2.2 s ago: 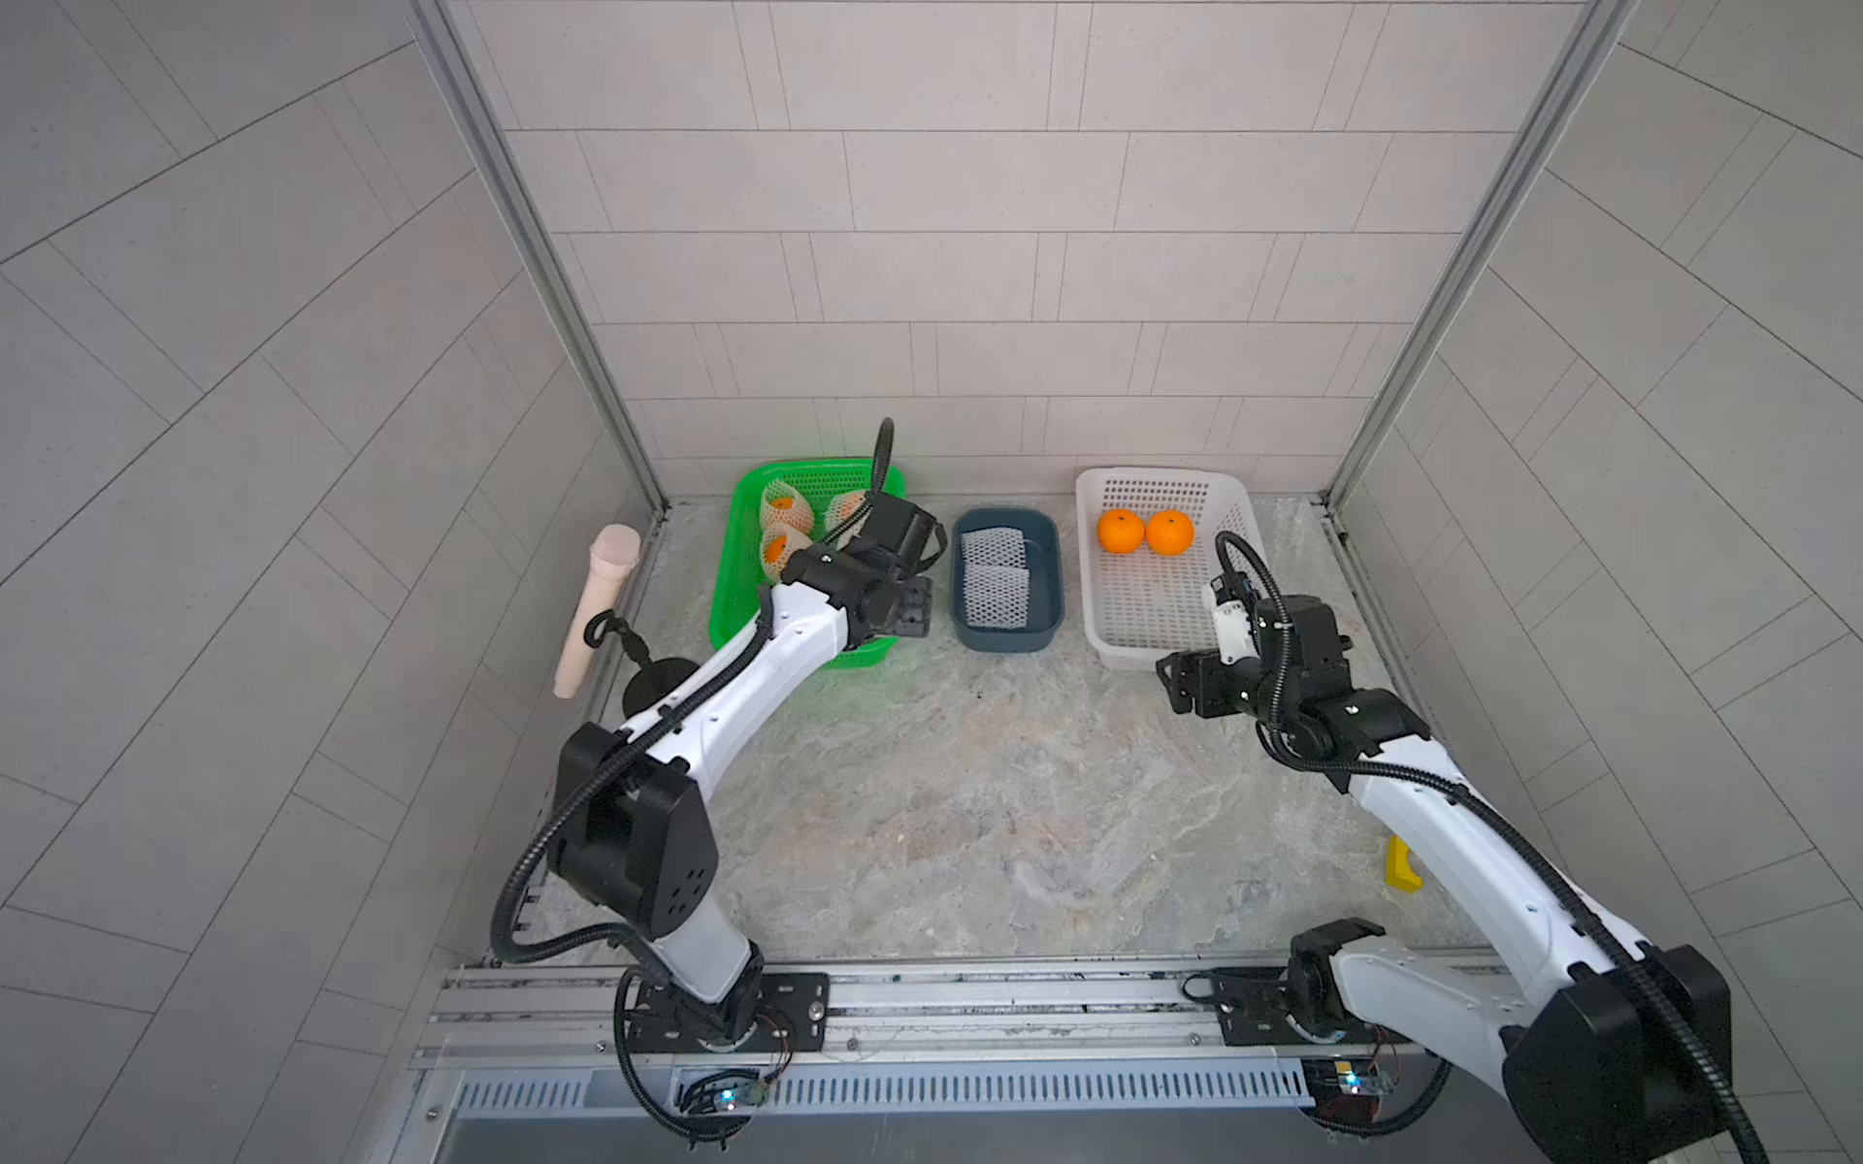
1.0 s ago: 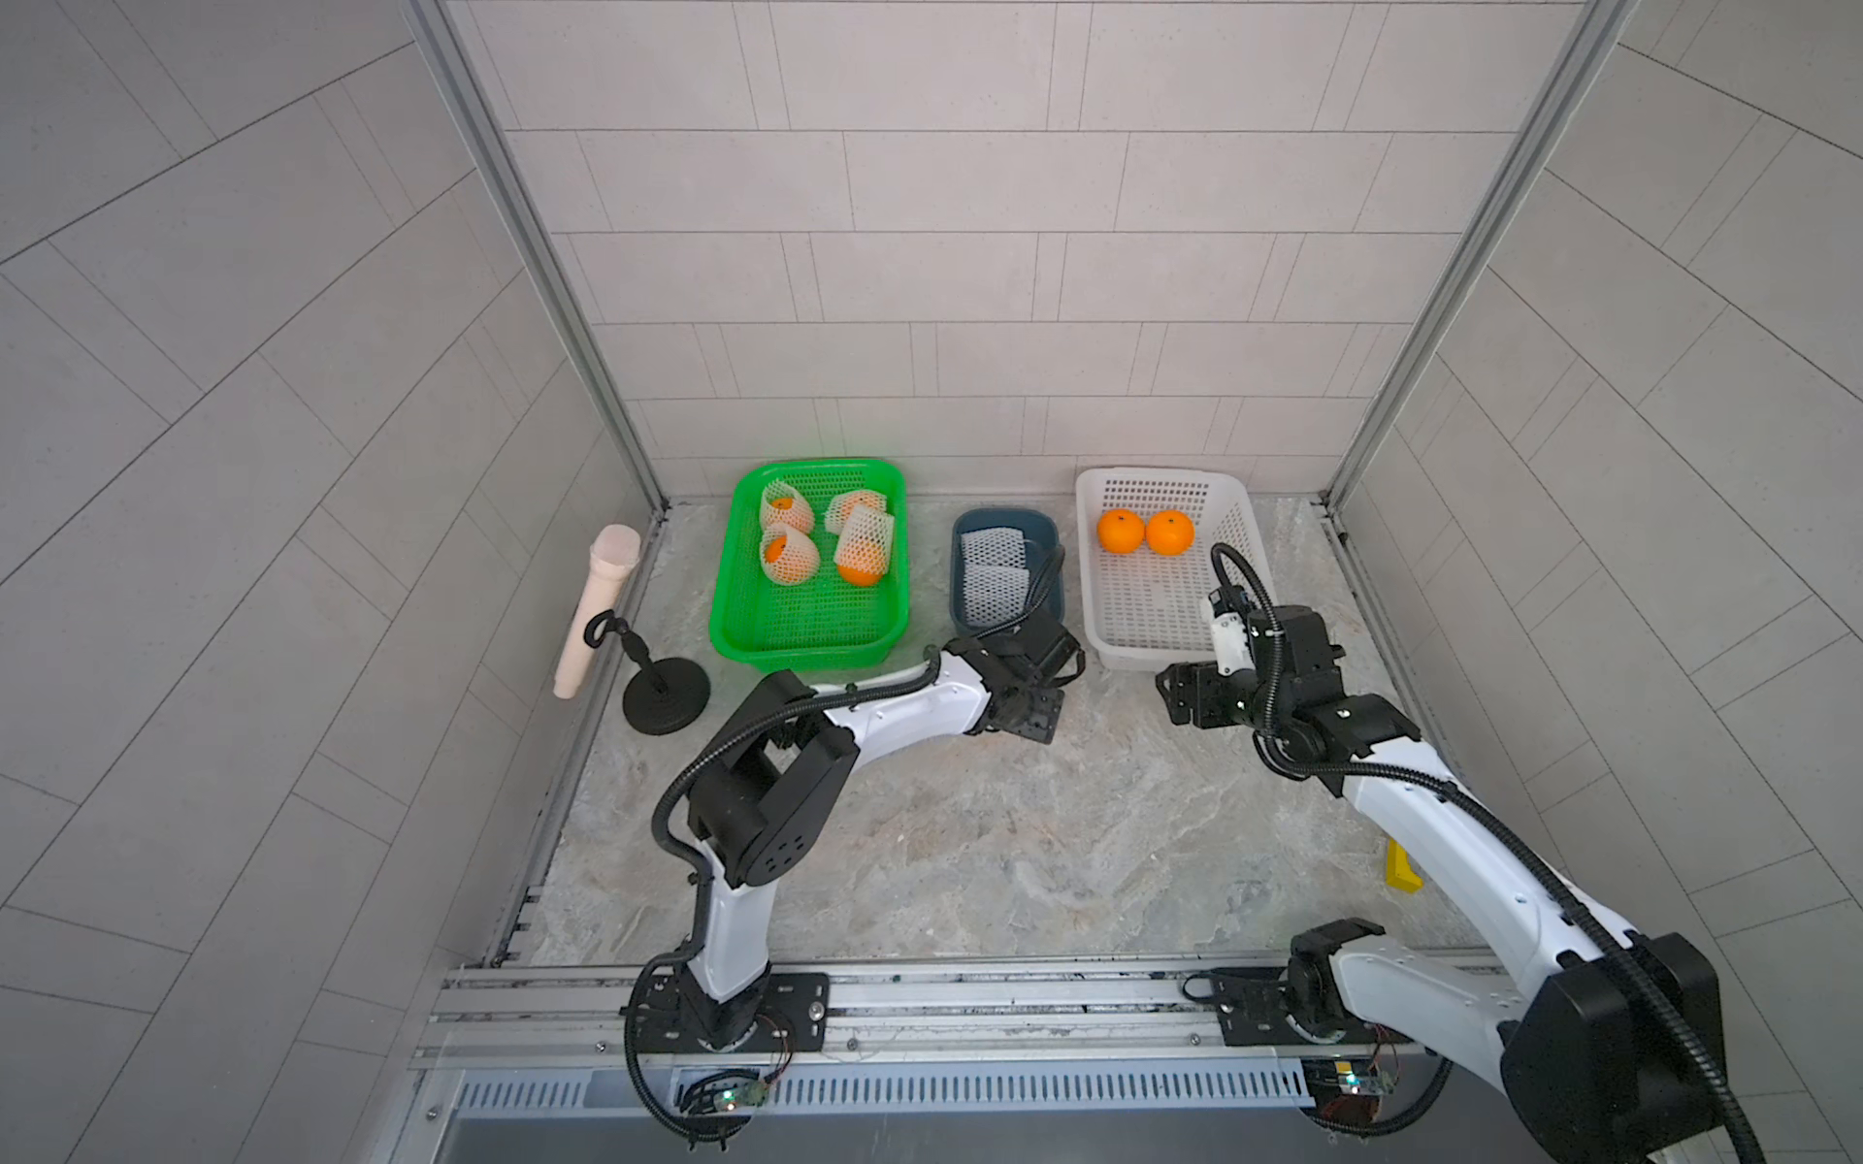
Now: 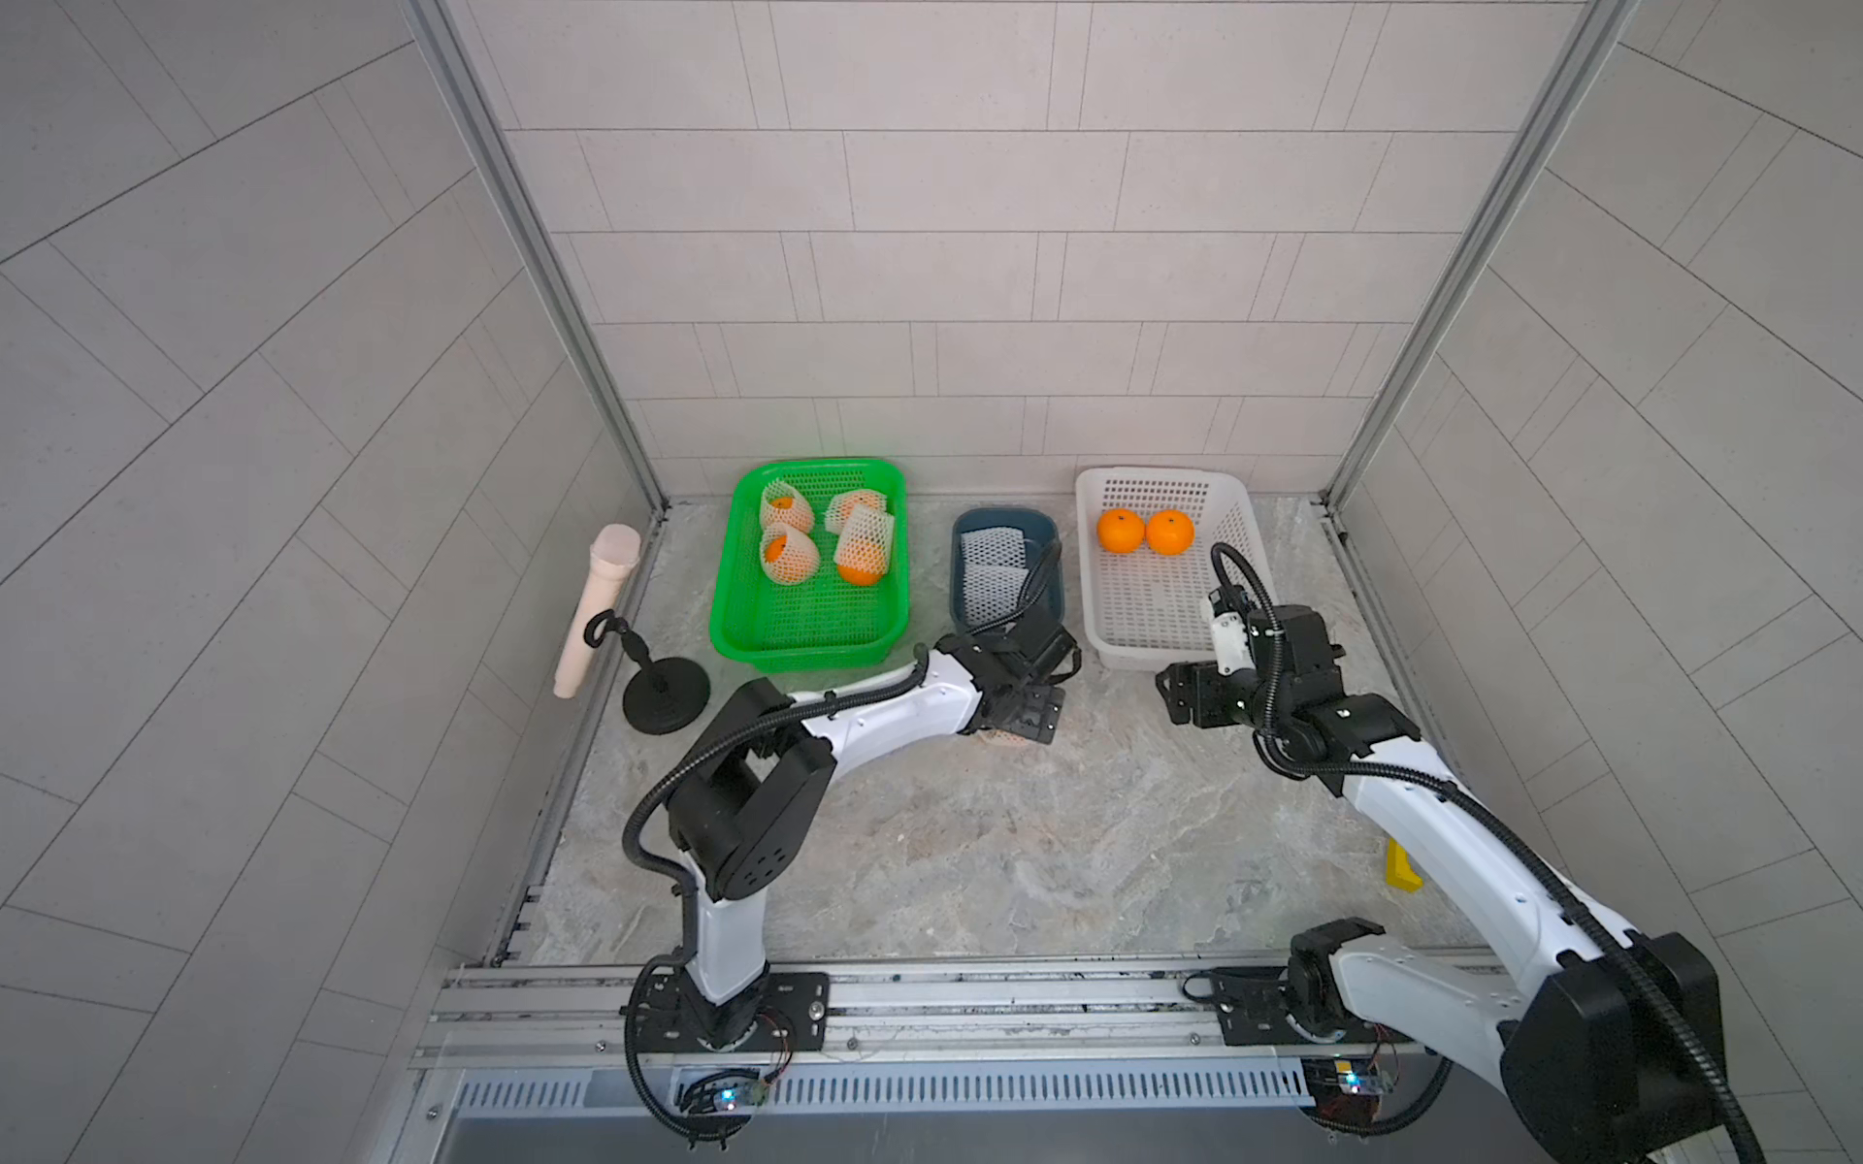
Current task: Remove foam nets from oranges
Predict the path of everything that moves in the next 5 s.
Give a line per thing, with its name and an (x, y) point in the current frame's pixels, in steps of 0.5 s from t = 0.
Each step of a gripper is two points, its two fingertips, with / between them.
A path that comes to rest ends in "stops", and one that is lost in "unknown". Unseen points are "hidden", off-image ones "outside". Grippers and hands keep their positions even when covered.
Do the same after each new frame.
left gripper: (1007, 693)/(1013, 722) (1000, 700)/(1008, 727) (994, 707)/(1003, 728) (993, 710)/(1000, 723) (990, 709)/(996, 721) (984, 707)/(990, 719) (978, 707)/(984, 719) stops
right gripper: (1156, 678)/(1170, 722) (1152, 683)/(1167, 727) (1148, 688)/(1163, 732) (1138, 691)/(1156, 734) (1114, 699)/(1134, 742) (1077, 716)/(1100, 757) (1051, 725)/(1071, 765) (1025, 716)/(1042, 757) (1004, 707)/(1019, 748) stops

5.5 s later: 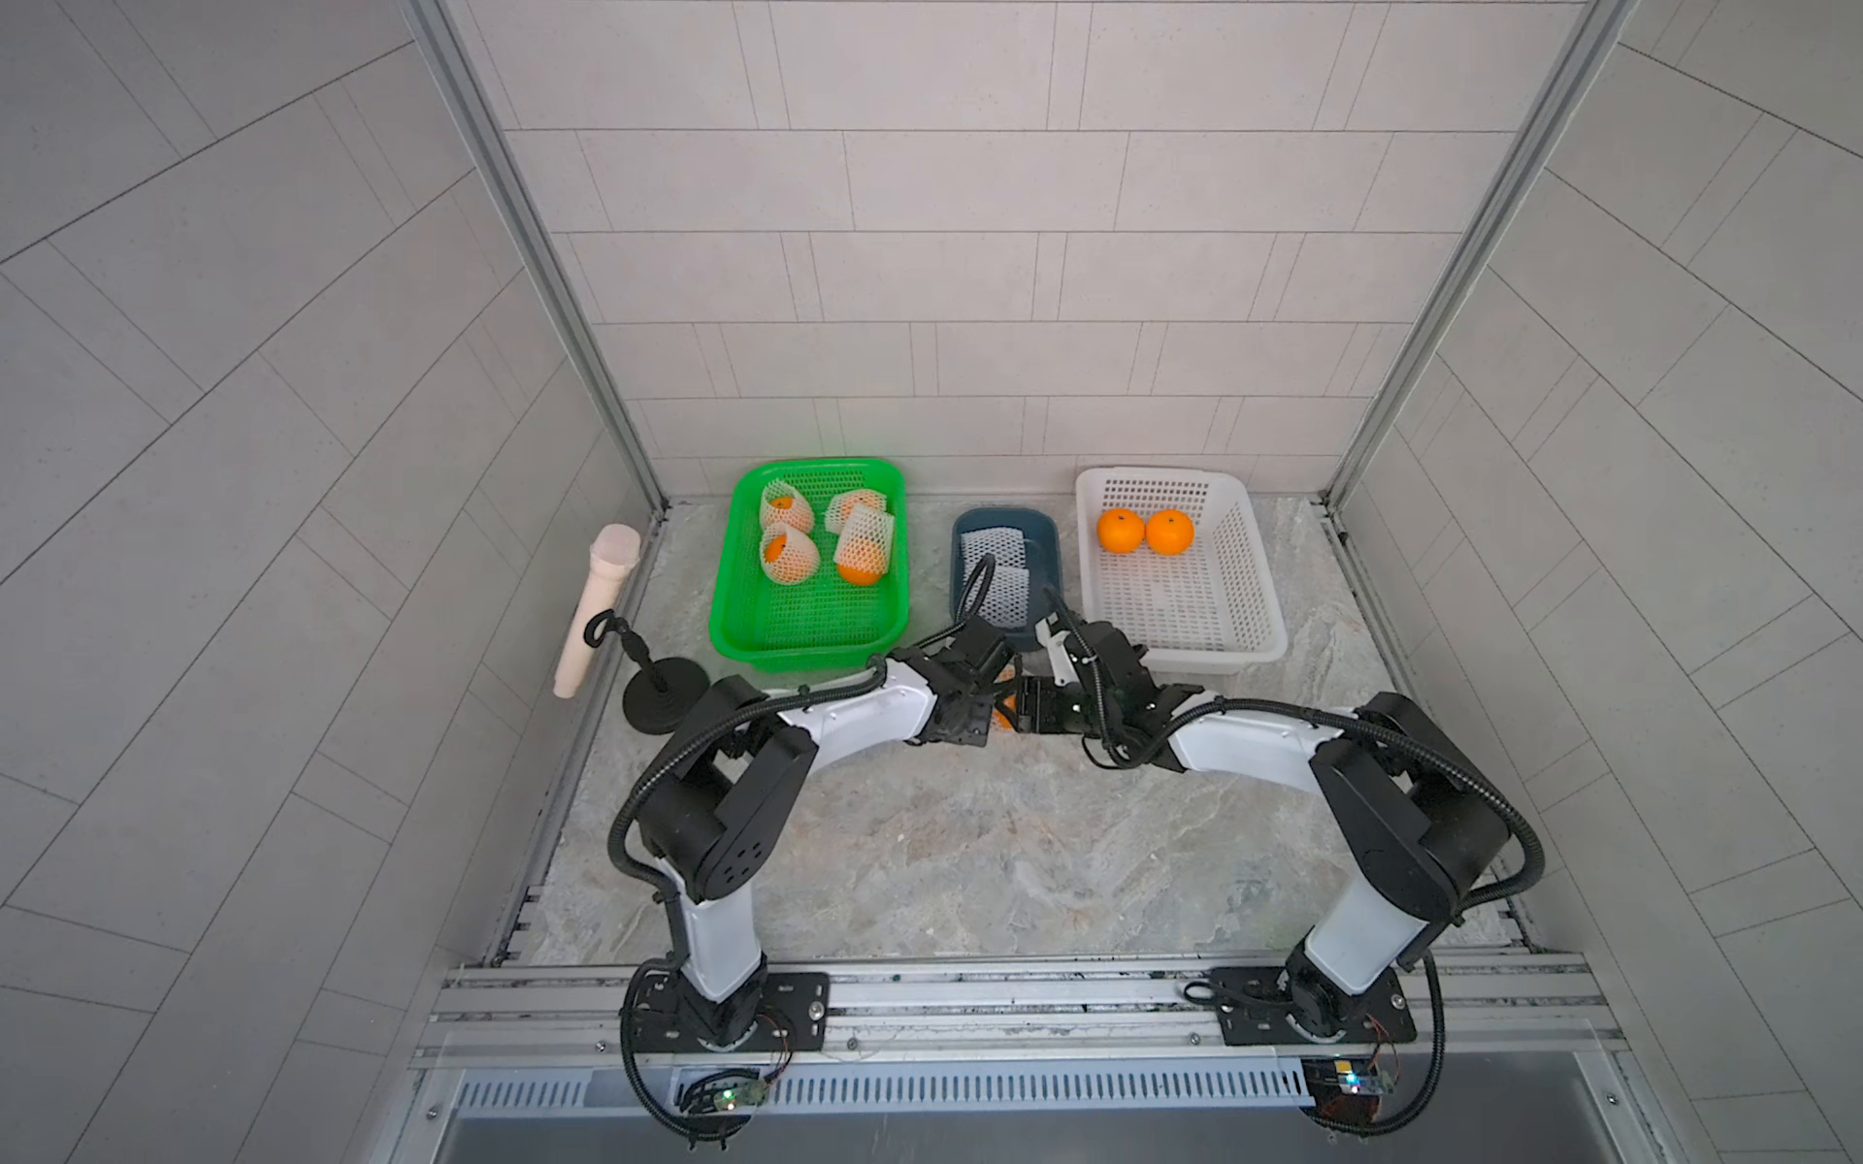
orange: (1007, 707) (1030, 699) (1082, 690) (1112, 693) (1123, 701) stops
white foam net: hidden (977, 695) (984, 662) (996, 615) (1007, 587) (1010, 593) (1008, 600) stops
left gripper: (967, 701)/(972, 713) (962, 690)/(968, 702) (969, 659)/(975, 670) (981, 613)/(987, 625) (994, 583)/(1000, 595) (1000, 583)/(1009, 595) (996, 578)/(1013, 591) (992, 574)/(1015, 589) (990, 580)/(1012, 593) stops
right gripper: (998, 690)/(1010, 730) (1018, 697)/(1033, 729) (1068, 690)/(1087, 724) (1097, 693)/(1118, 728) (1109, 701)/(1128, 734) stops

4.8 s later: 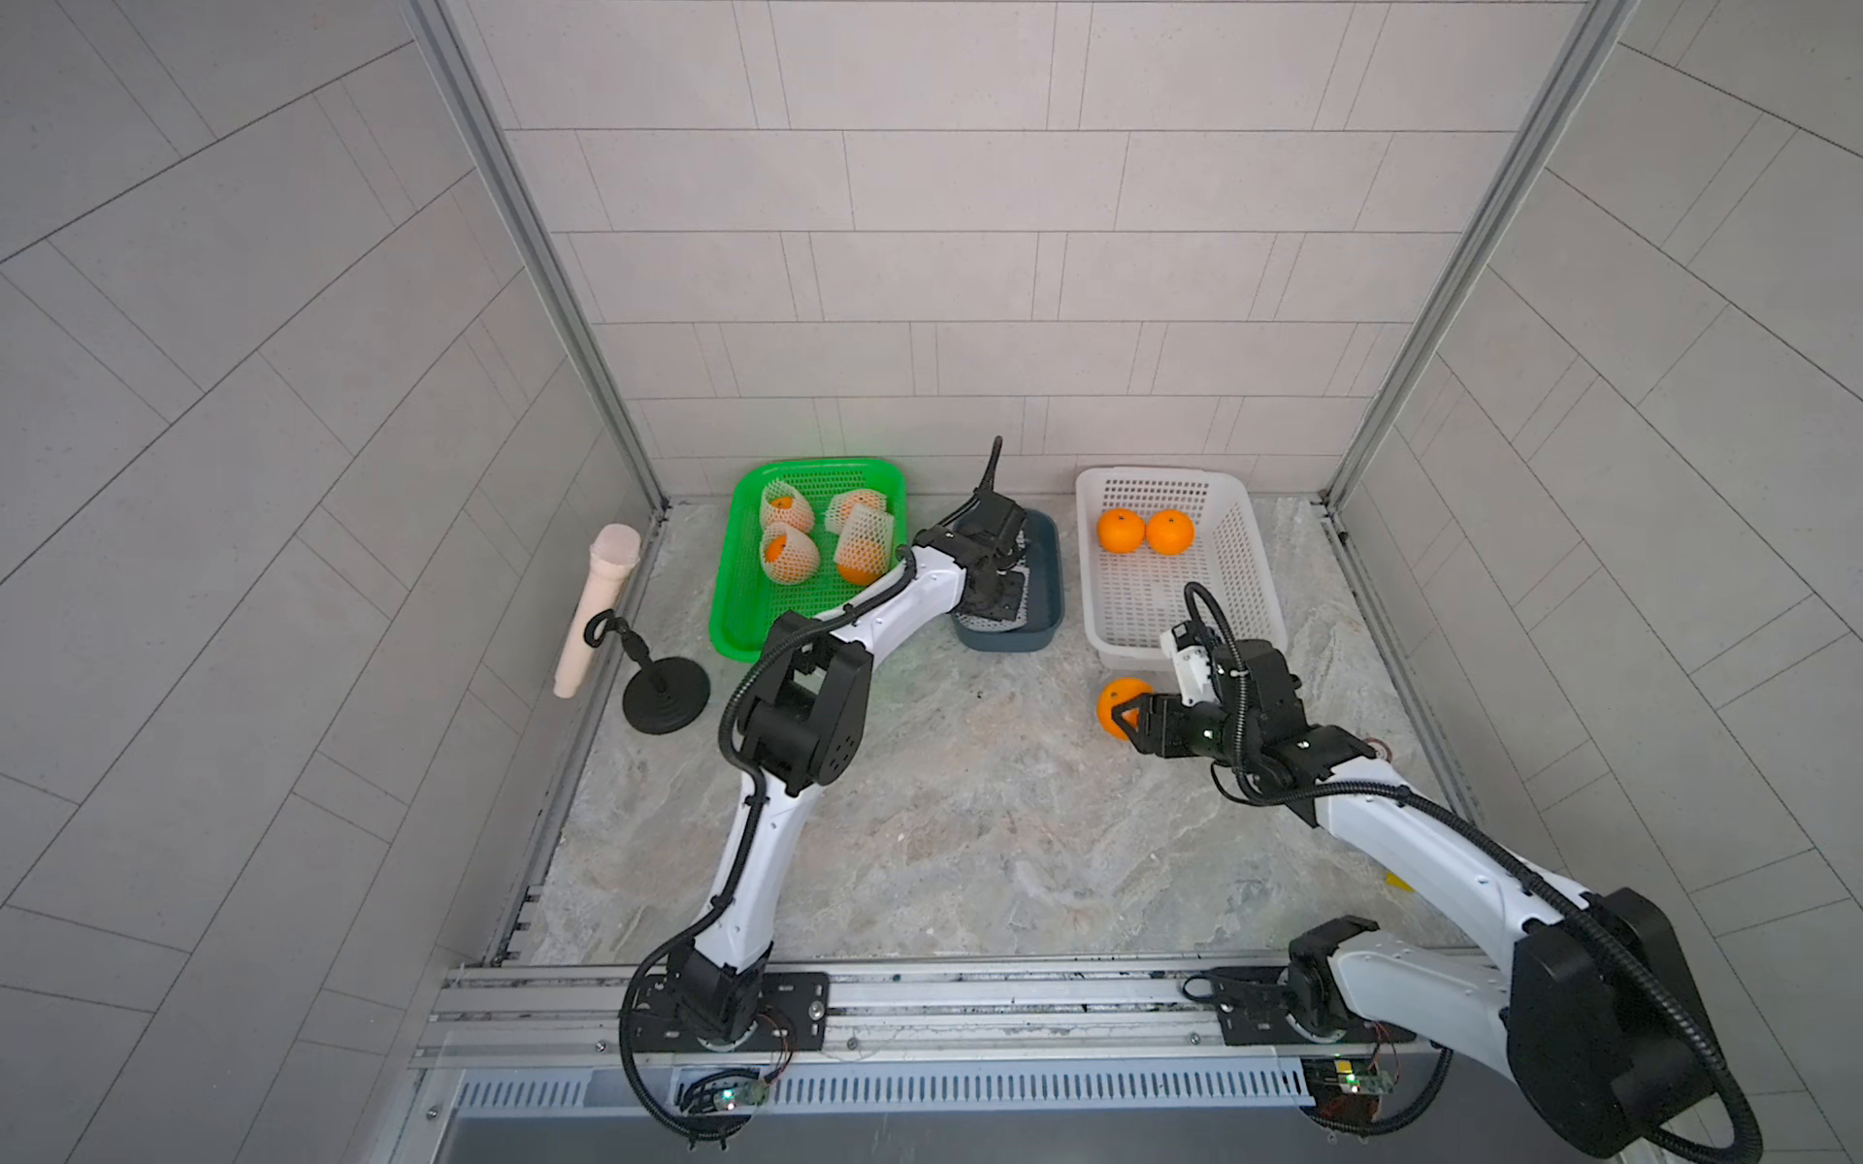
orange: (1127, 707) (1127, 707) (1127, 707) (1128, 707) (1136, 690) (1162, 610) (1141, 582) (1124, 567) stops
left gripper: (987, 588)/(1007, 599) (985, 593)/(1006, 604) (985, 595)/(1005, 606) (991, 583)/(1012, 596) (992, 581)/(1015, 596) (976, 621)/(996, 639) (959, 674)/(981, 694) (934, 701)/(958, 721) stops
right gripper: (1112, 707)/(1129, 739) (1112, 707)/(1129, 739) (1112, 707)/(1129, 739) (1113, 707)/(1131, 739) (1121, 690)/(1139, 722) (1147, 609)/(1165, 644) (1126, 575)/(1144, 604) (1109, 558)/(1128, 583) stops

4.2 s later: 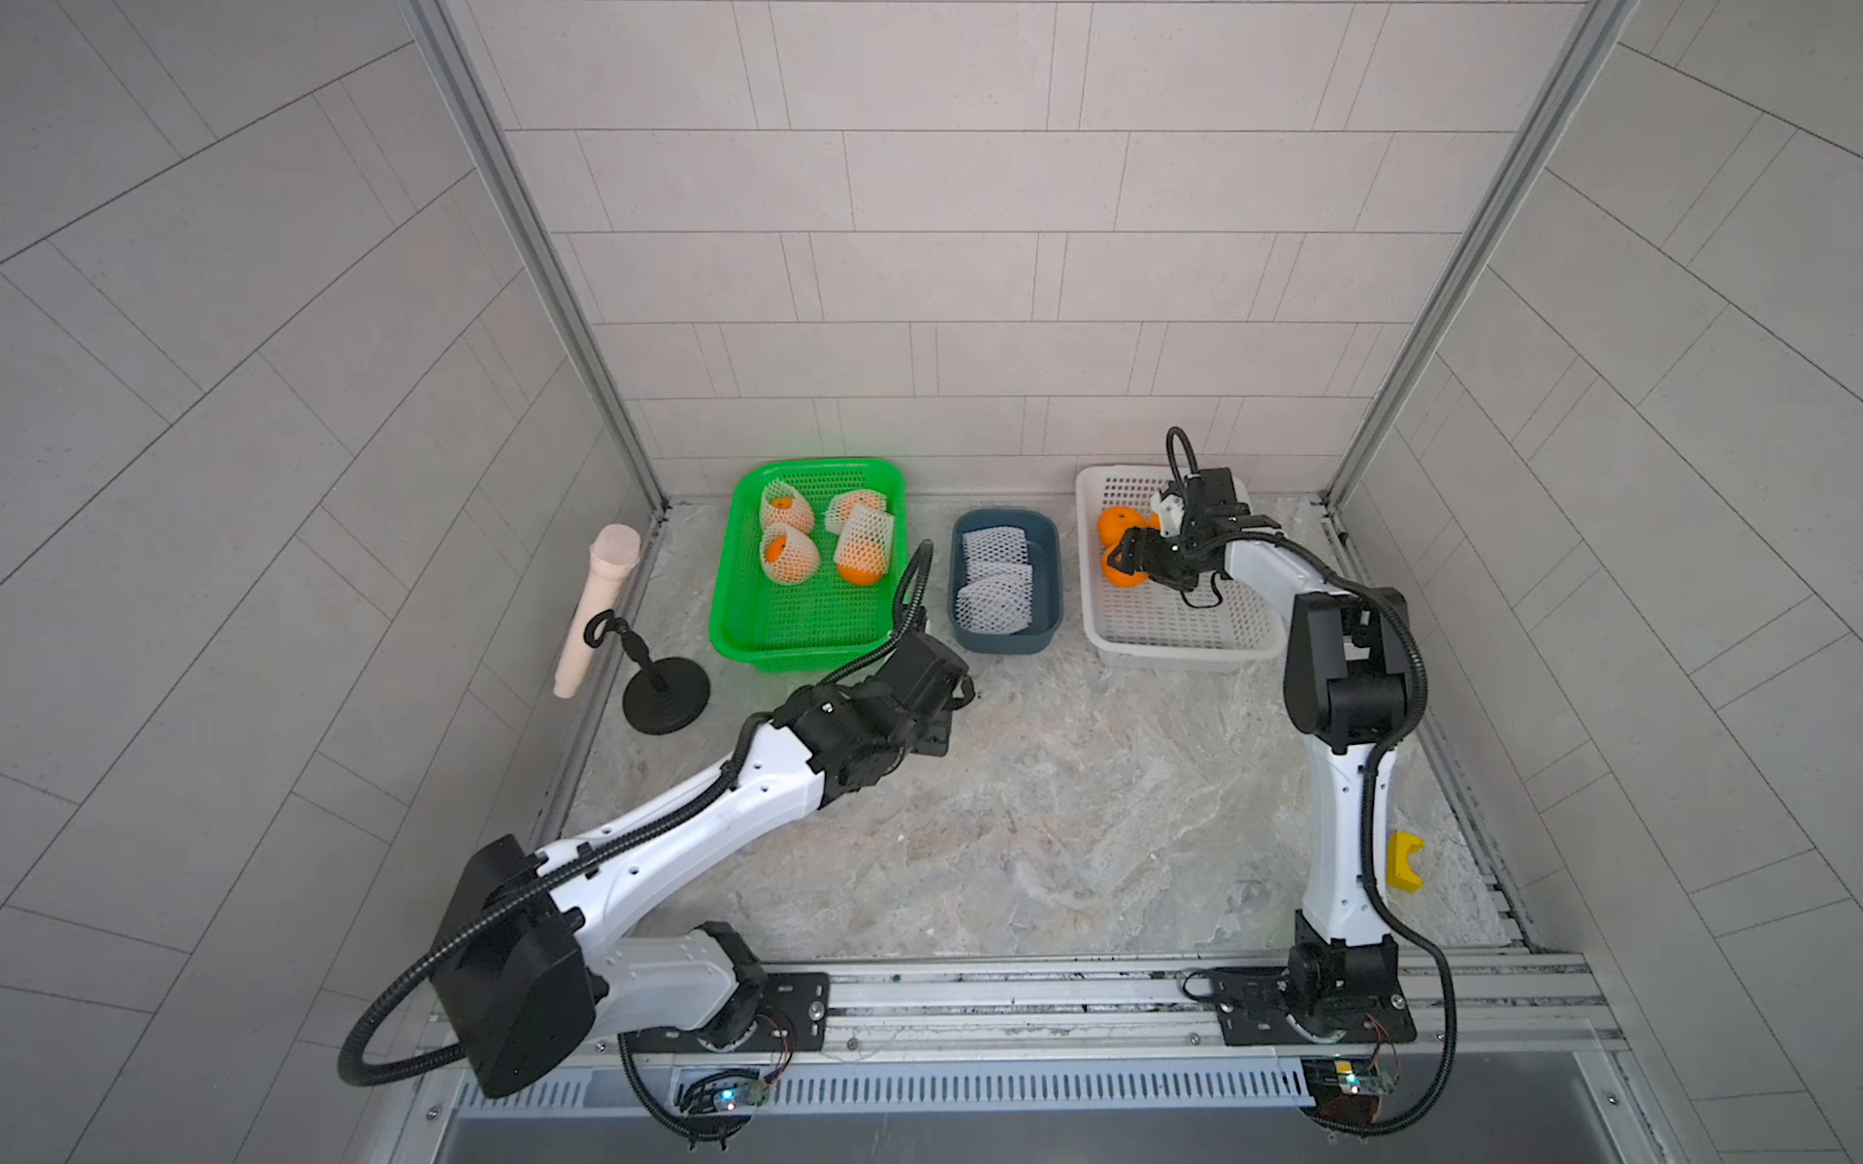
left gripper: (923, 704)/(946, 725) (923, 704)/(946, 725) (923, 704)/(946, 725) (923, 704)/(946, 725) (920, 707)/(943, 727) (908, 701)/(934, 722) (897, 678)/(926, 695) (847, 597)/(882, 608) (847, 537)/(882, 546) stops
right gripper: (1106, 556)/(1127, 579) (1109, 558)/(1134, 586) (1103, 553)/(1135, 588) (1100, 553)/(1135, 585) (1115, 556)/(1138, 588) (1138, 556)/(1150, 588) (1150, 562)/(1164, 597) (1138, 626)/(1159, 666) (1150, 668)/(1170, 708) stops

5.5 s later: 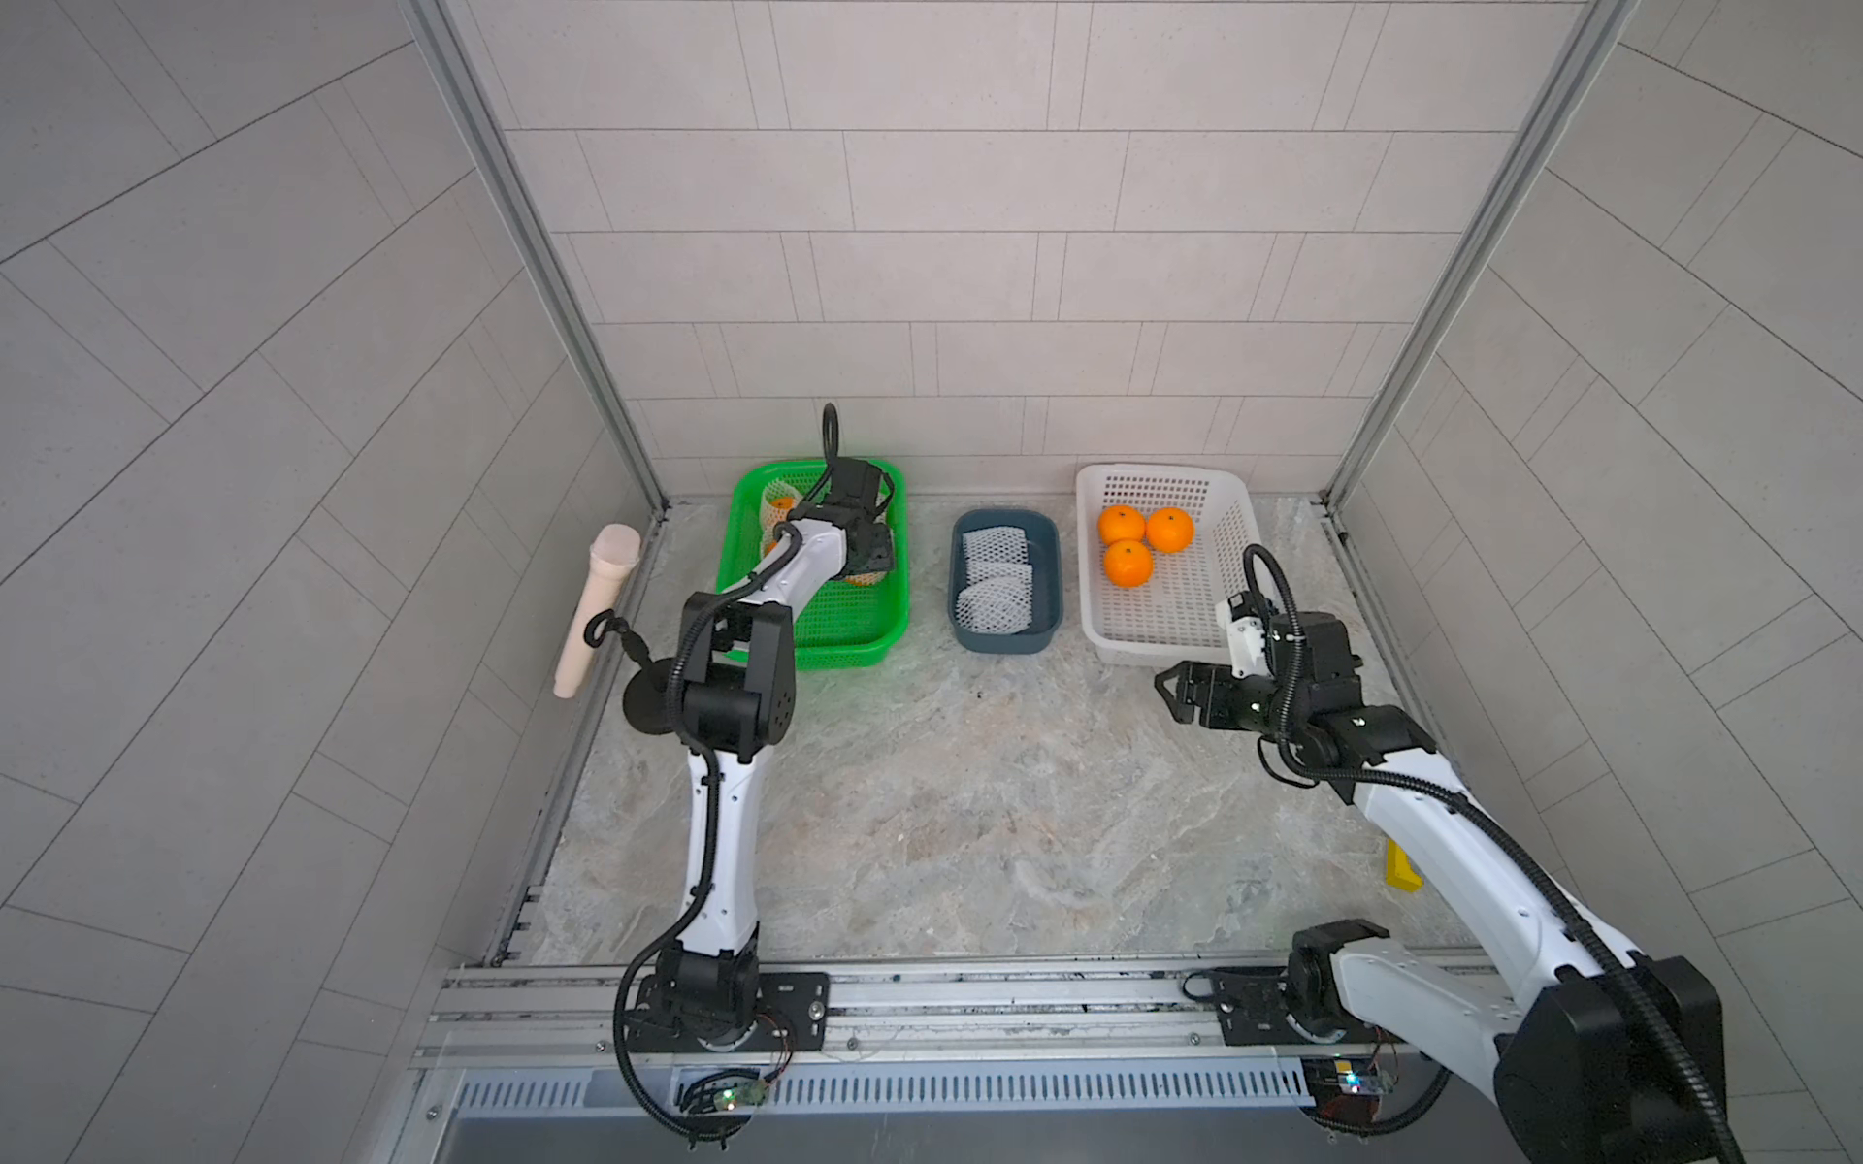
orange in white foam net: (862, 547) (862, 547) (862, 547) (861, 547) (860, 547) (859, 547) (854, 551) (843, 552) (910, 609) hidden hidden
left gripper: (847, 538)/(882, 544) (847, 538)/(882, 544) (849, 537)/(880, 543) (853, 535)/(875, 541) (854, 535)/(872, 540) (855, 535)/(869, 539) (848, 539)/(859, 542) (835, 541)/(847, 544) (899, 599)/(911, 604) (963, 667)/(975, 673) (976, 687)/(987, 693)

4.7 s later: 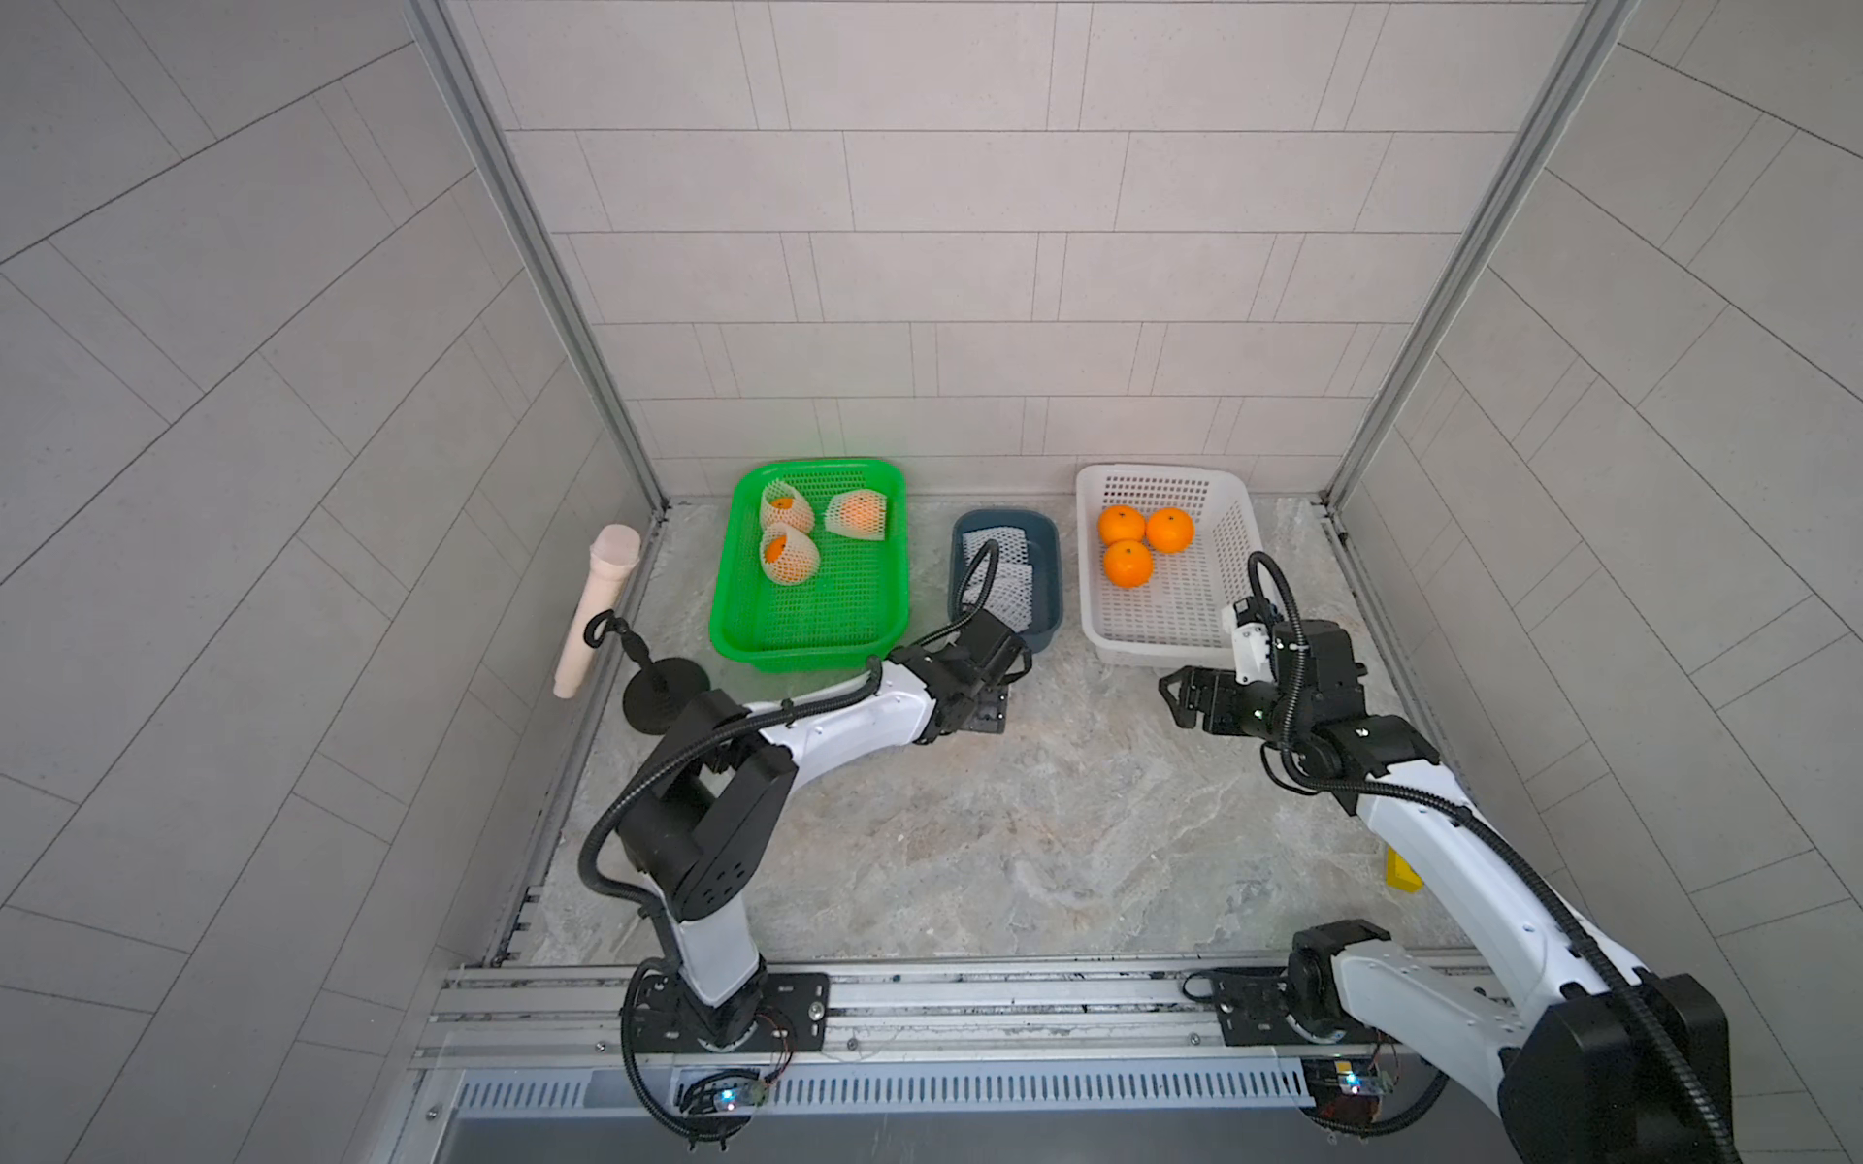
left gripper: (972, 684)/(984, 690) (978, 689)/(989, 695) (976, 688)/(993, 697) (972, 687)/(996, 702) (984, 674)/(1010, 693) (998, 662)/(1023, 683) (985, 675)/(1008, 698) (970, 684)/(994, 707) stops

